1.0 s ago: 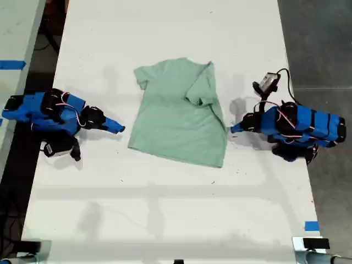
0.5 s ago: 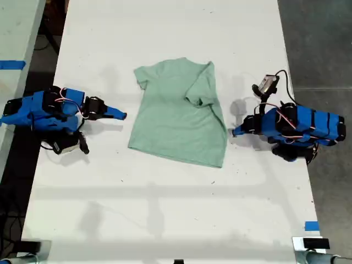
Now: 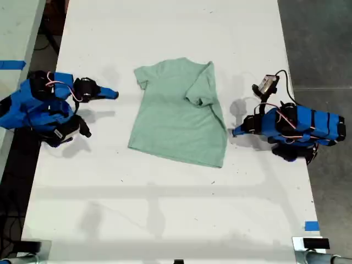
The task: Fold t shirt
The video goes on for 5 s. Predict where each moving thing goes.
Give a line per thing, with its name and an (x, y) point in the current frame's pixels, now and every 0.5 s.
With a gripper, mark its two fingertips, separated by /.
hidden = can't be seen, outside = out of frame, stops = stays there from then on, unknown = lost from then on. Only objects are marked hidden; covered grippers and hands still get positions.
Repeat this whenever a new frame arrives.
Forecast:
light green t-shirt: (179, 113) (179, 113) (179, 113) (178, 113) (176, 111) (173, 109) (173, 109) (176, 112) stops
robot's left gripper: (118, 97)/(118, 97) (136, 65)/(141, 66) (141, 70)/(146, 71) (135, 74)/(136, 74) (136, 65)/(143, 65) (133, 73)/(134, 73) (146, 62)/(146, 62) (173, 79)/(176, 79) (167, 73)/(168, 73) (129, 97)/(129, 97) (124, 113)/(124, 113)

